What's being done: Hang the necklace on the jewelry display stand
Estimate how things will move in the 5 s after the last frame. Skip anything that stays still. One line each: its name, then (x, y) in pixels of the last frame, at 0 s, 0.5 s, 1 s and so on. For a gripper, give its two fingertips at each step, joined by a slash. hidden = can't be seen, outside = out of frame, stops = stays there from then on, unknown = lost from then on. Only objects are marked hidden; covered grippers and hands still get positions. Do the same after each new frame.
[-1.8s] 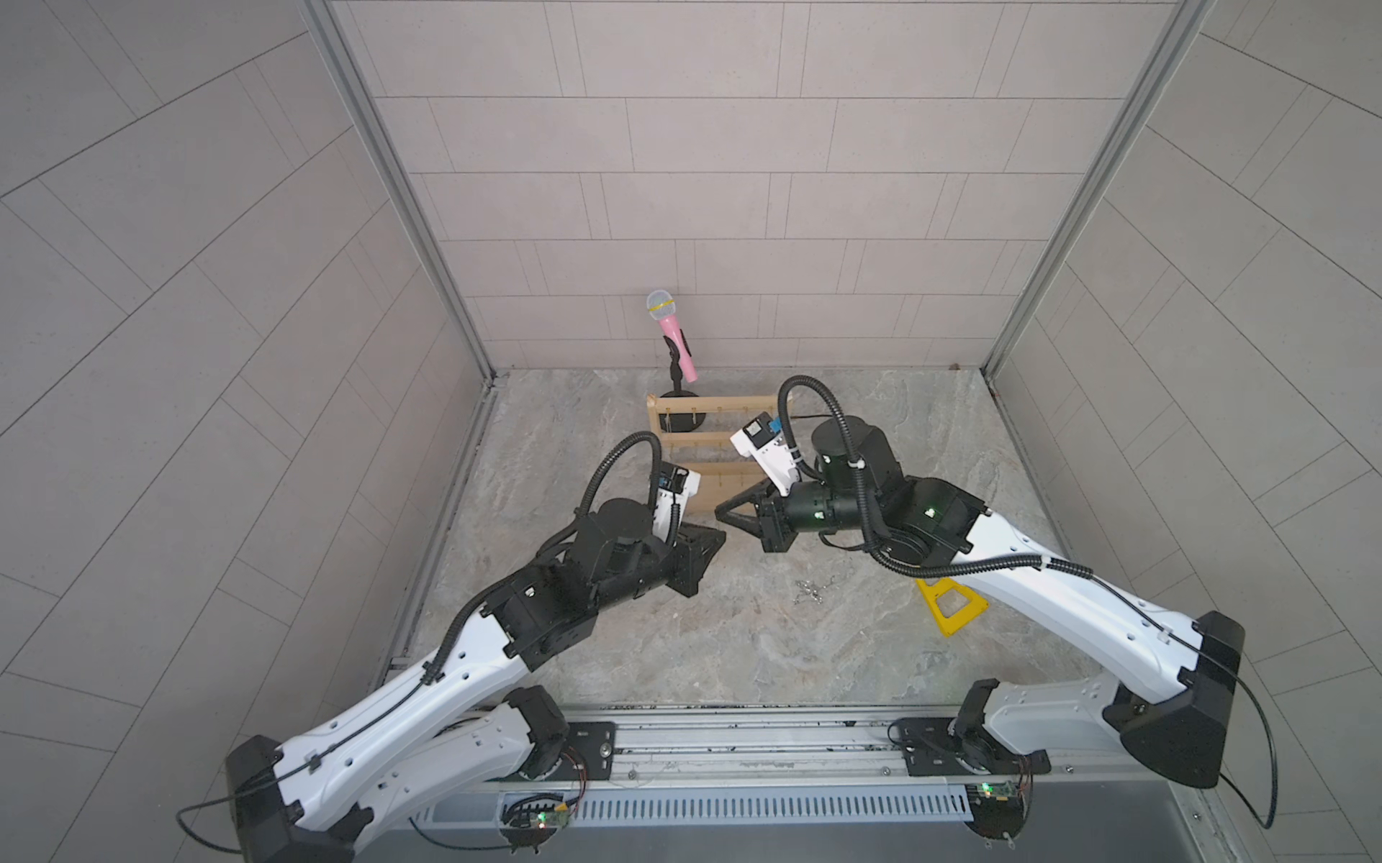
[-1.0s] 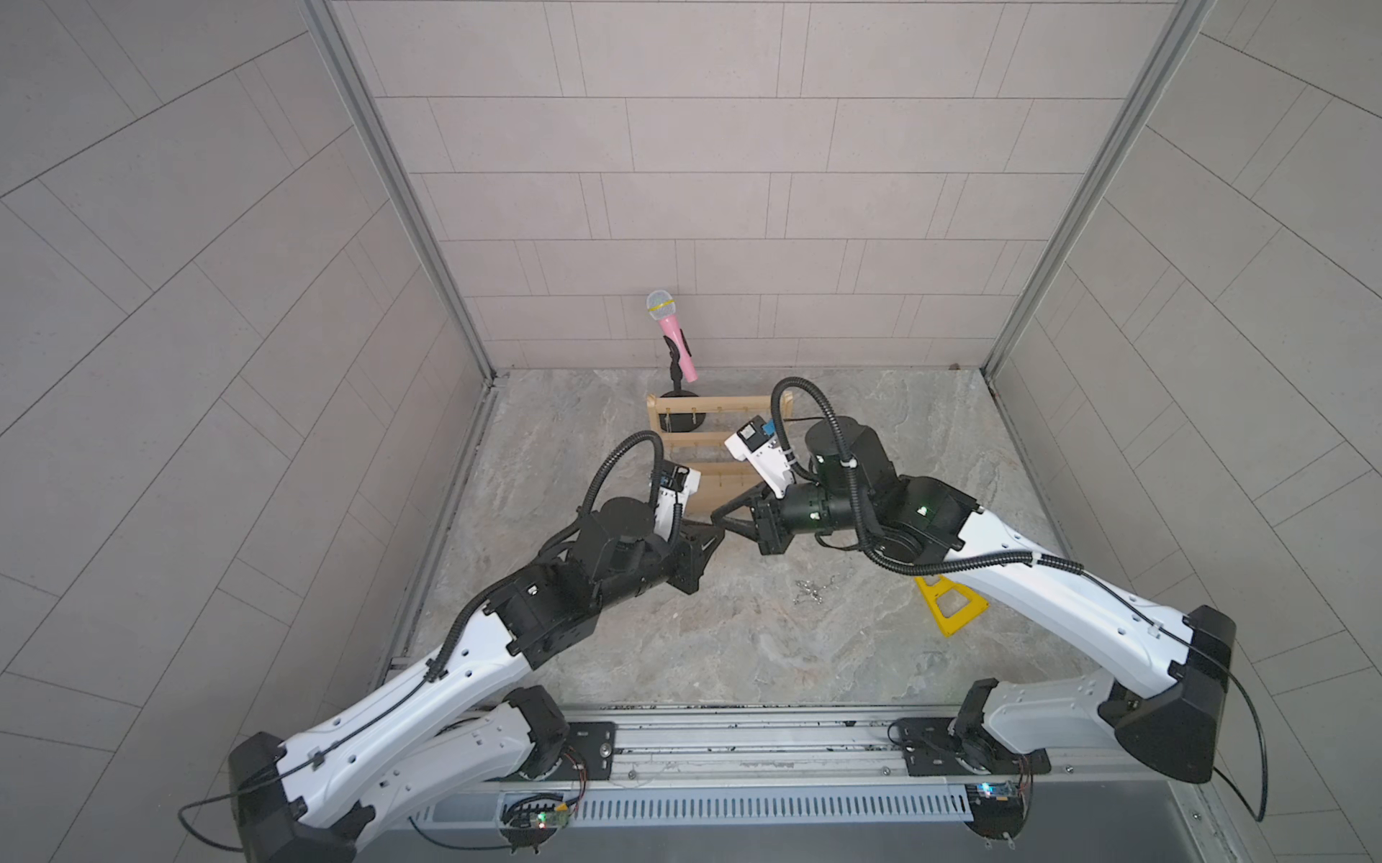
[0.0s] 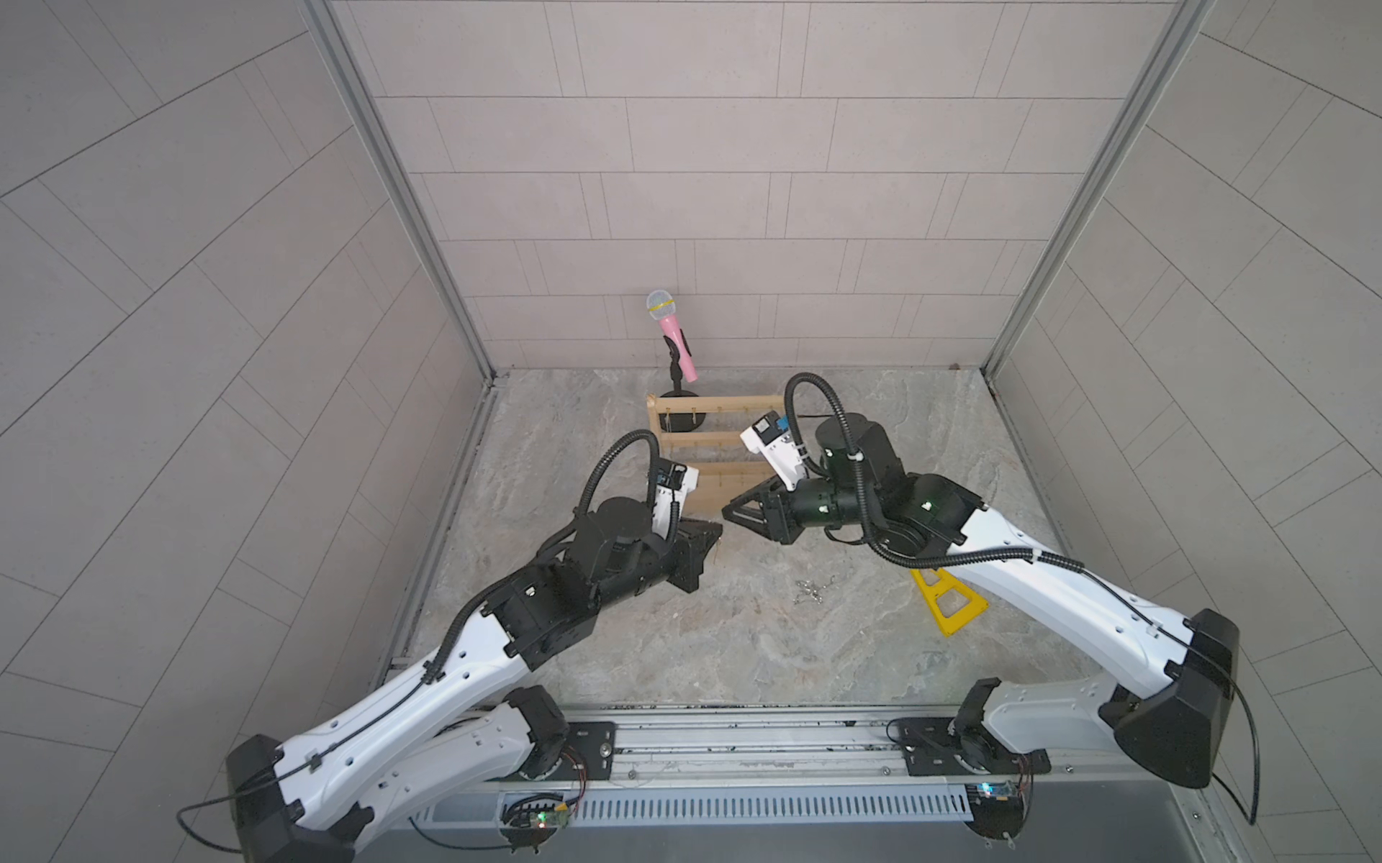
left gripper: (723, 524)/(721, 529) (730, 507)/(729, 512) (733, 498)/(733, 502) (734, 494)/(734, 499) (734, 490)/(734, 495) (730, 488)/(730, 492) (719, 484)/(719, 488) stops

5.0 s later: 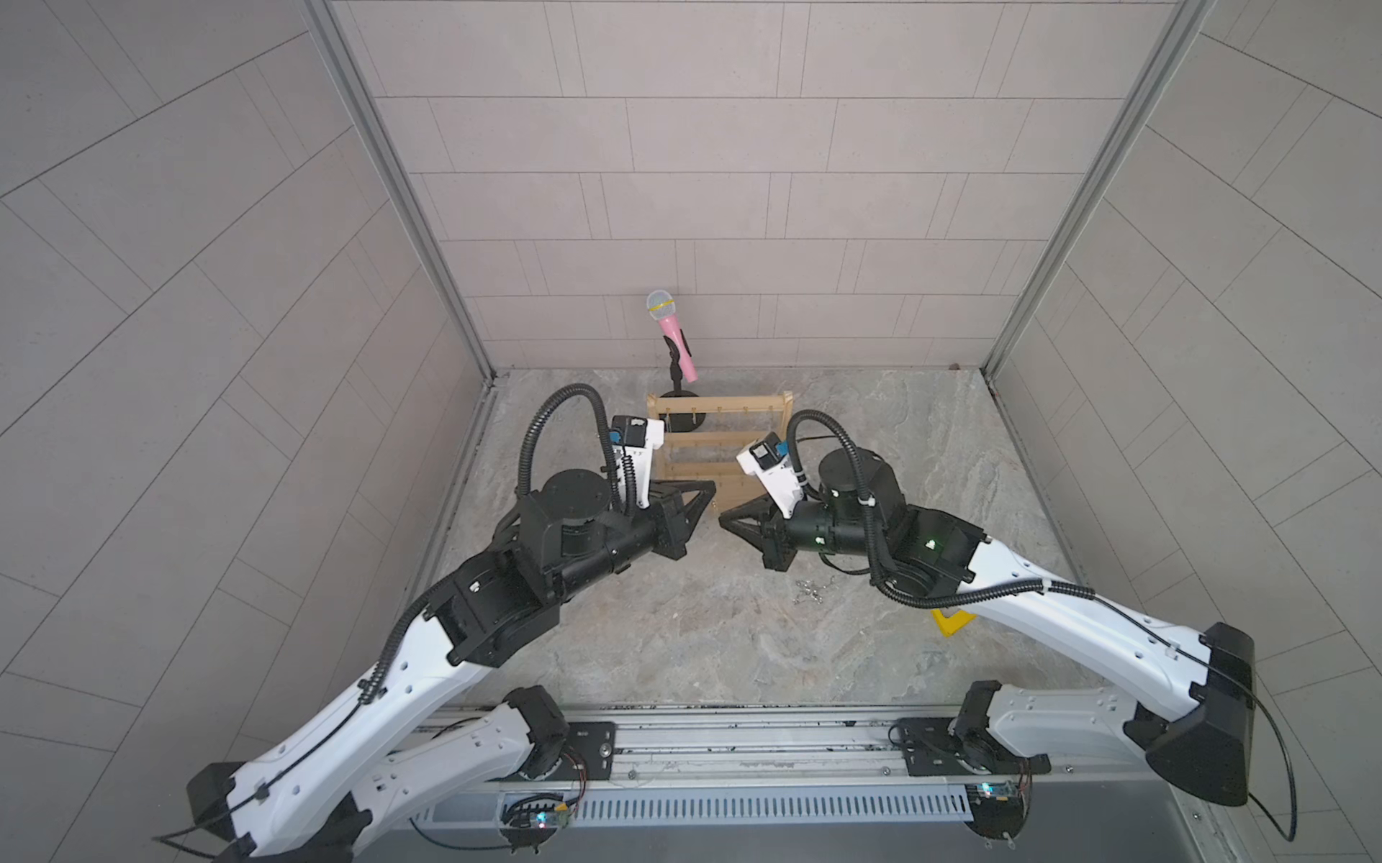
left gripper: (715, 483)/(715, 488) (715, 483)/(715, 488) (713, 483)/(713, 488) (713, 483)/(713, 488) (714, 487)/(714, 491) (724, 495)/(724, 499) (727, 496)/(727, 501) (725, 496)/(725, 500) (722, 495)/(722, 499) (718, 498)/(718, 504) (720, 511)/(720, 518)

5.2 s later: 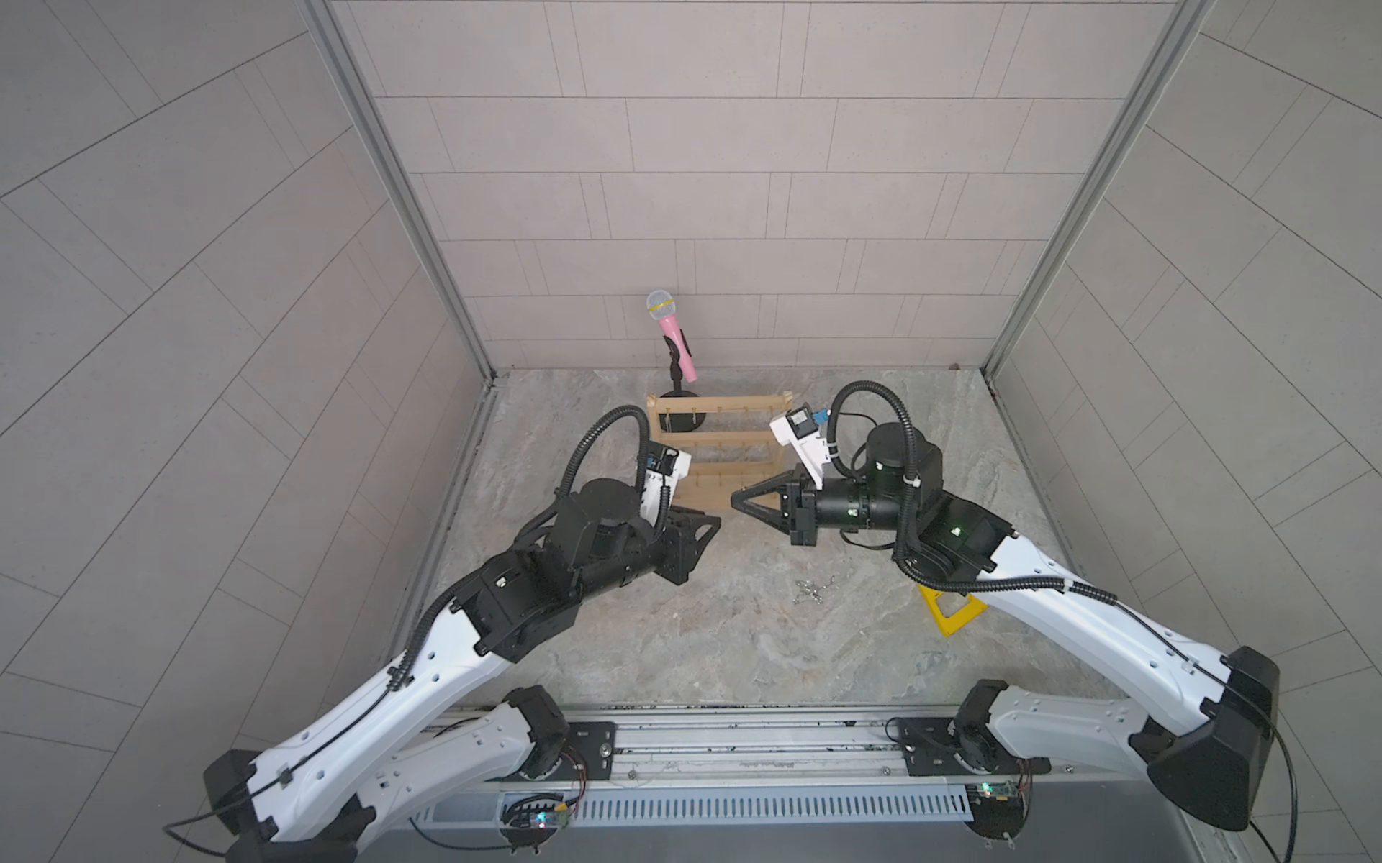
left gripper: (721, 518)/(721, 524) (741, 511)/(741, 516) (745, 507)/(745, 513) (742, 503)/(744, 512) (739, 498)/(741, 507) (737, 498)/(739, 508) (734, 498)/(736, 509) (732, 498)/(735, 510) (734, 498)/(736, 511) (730, 494)/(735, 508) (722, 486)/(726, 498)

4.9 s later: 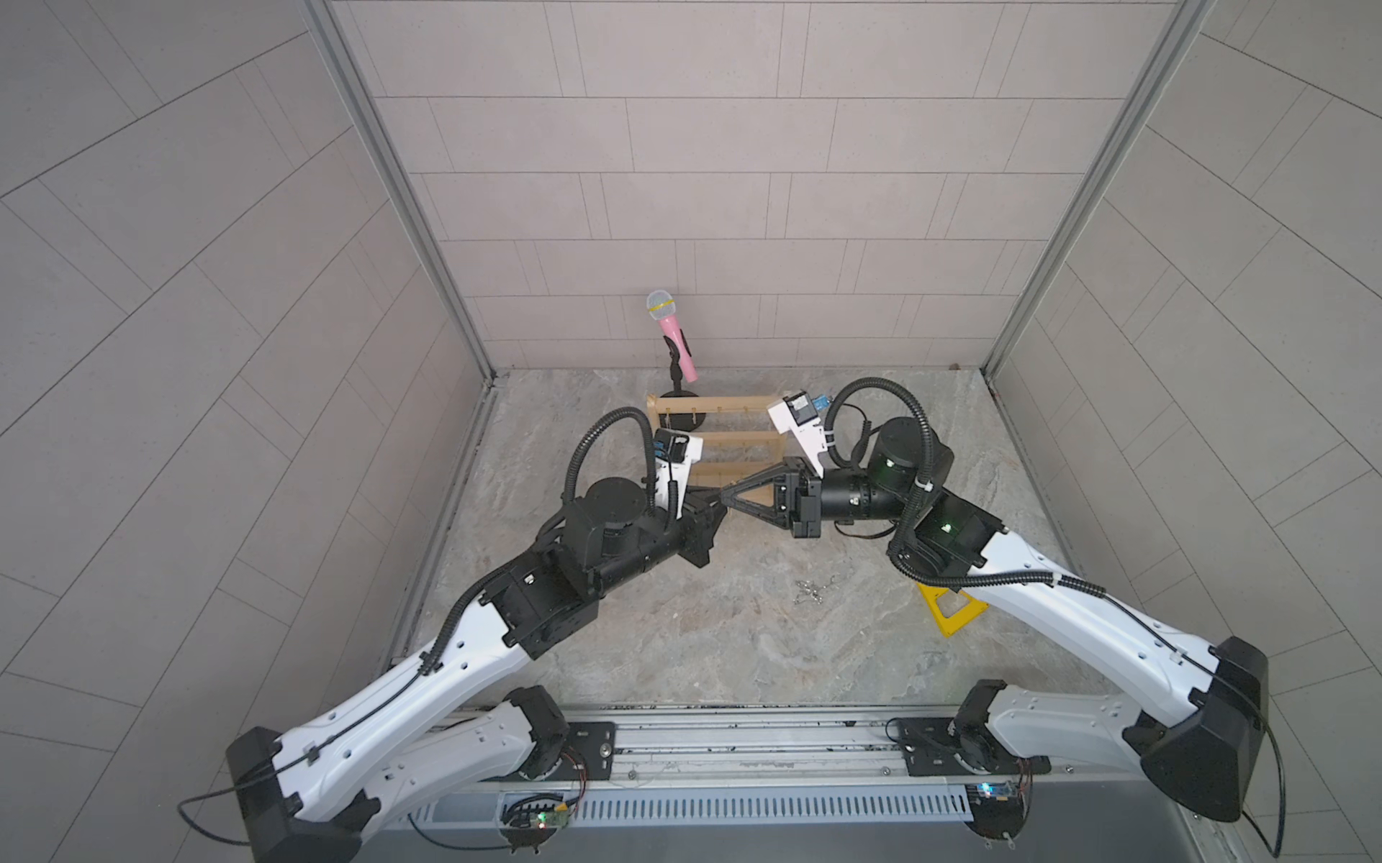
thin chain necklace: (726, 516) (717, 498) (707, 478) (705, 467) (708, 472) hidden hidden (706, 470) (713, 464) (712, 451) (710, 438)
left gripper: (723, 492)/(728, 505) (719, 464)/(721, 470) (709, 437)/(710, 446) (704, 415)/(709, 434) (706, 417)/(713, 438) (708, 418)/(714, 442) (707, 415)/(713, 437) (706, 414)/(711, 434) (705, 414)/(708, 434) (693, 416)/(695, 434) (694, 413)/(698, 422)
right gripper: (719, 492)/(719, 498) (719, 507)/(719, 518) (734, 502)/(731, 521) (739, 478)/(729, 502) (722, 457)/(708, 478) (712, 454)/(705, 472) (709, 455)/(702, 467) (708, 457)/(705, 463) (721, 447)/(719, 453) (730, 427)/(728, 432) (725, 406)/(723, 410)

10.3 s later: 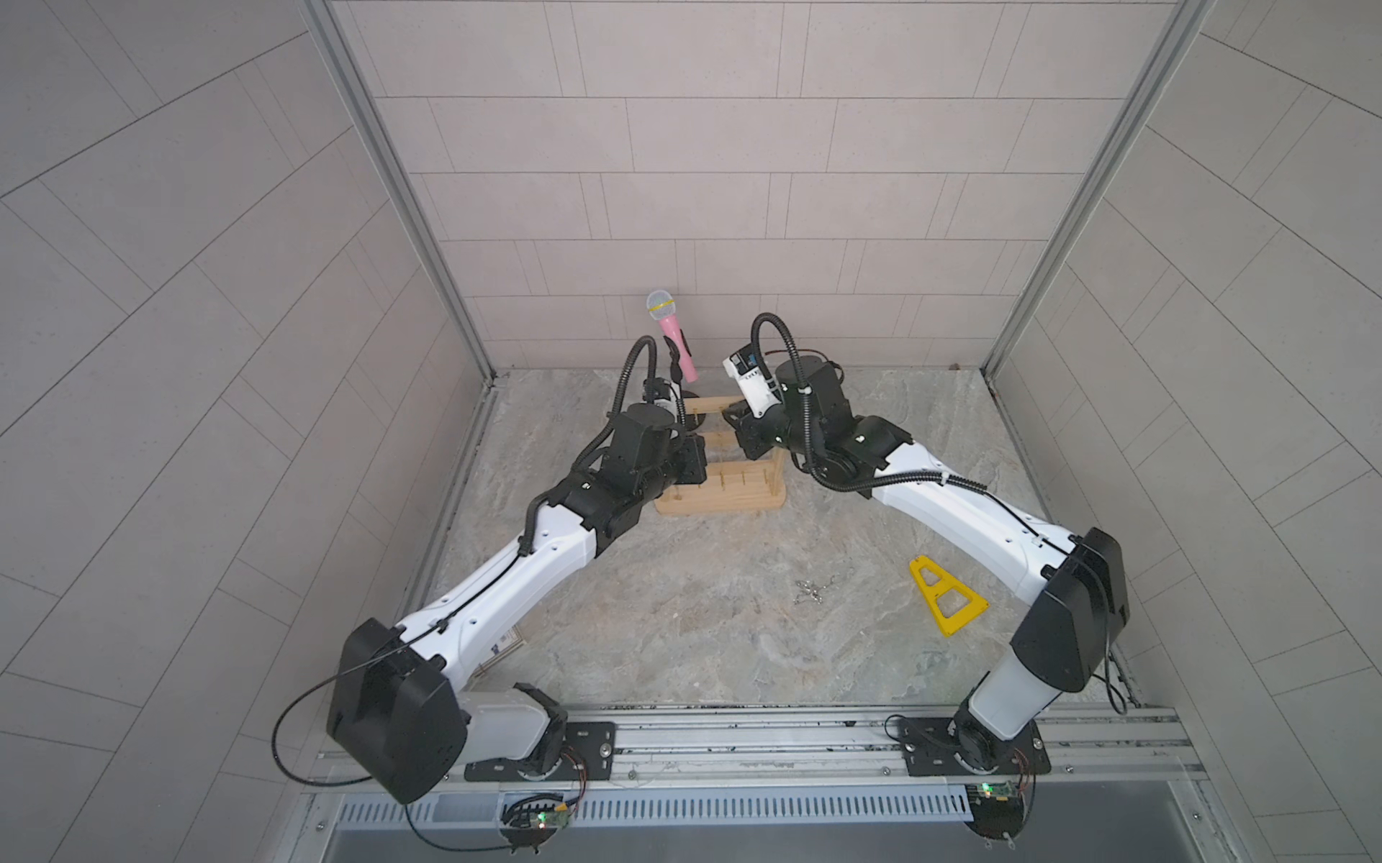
left gripper: (693, 414)/(704, 423) (664, 434)/(682, 448) (637, 445)/(653, 456) (624, 448)/(640, 460) stops
right gripper: (726, 408)/(721, 414) (754, 412)/(747, 419) (742, 434)/(736, 440) (732, 438)/(726, 444) (725, 431)/(720, 436) (721, 427)/(717, 431) (716, 435)/(713, 440) (713, 439)/(710, 443) (713, 438)/(710, 442) (702, 460)/(700, 464) (706, 462)/(704, 467)

